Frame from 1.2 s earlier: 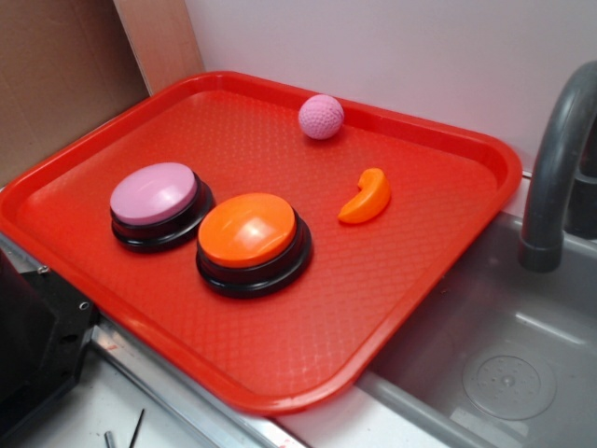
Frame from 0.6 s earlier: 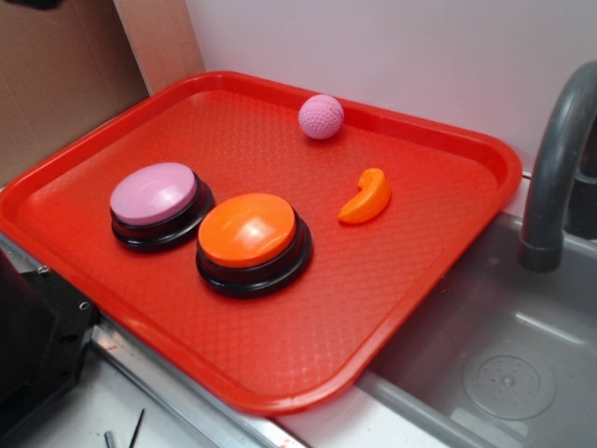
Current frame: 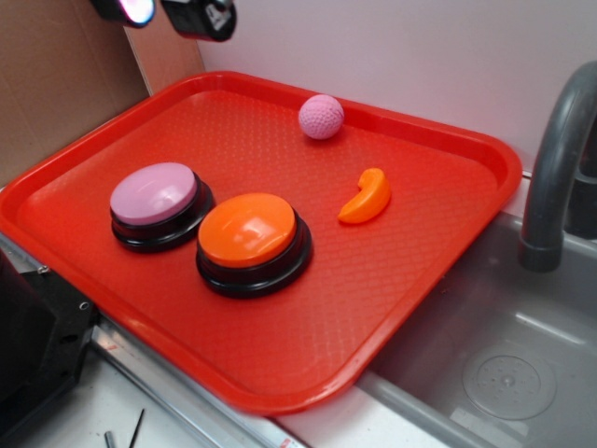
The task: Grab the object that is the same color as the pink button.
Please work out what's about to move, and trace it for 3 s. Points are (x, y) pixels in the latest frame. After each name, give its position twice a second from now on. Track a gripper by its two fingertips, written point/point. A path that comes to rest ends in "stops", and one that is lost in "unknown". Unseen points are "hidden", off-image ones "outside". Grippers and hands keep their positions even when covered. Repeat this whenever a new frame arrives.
pink golf ball: (321, 117) (321, 117) (321, 117) (320, 117) (312, 112) (299, 91) (245, 1)
robot's right gripper: (151, 19)/(216, 25) (234, 54)/(297, 68) (260, 86)/(318, 101) (296, 108)/(351, 124) (302, 115)/(343, 127) (287, 96)/(323, 105) outside

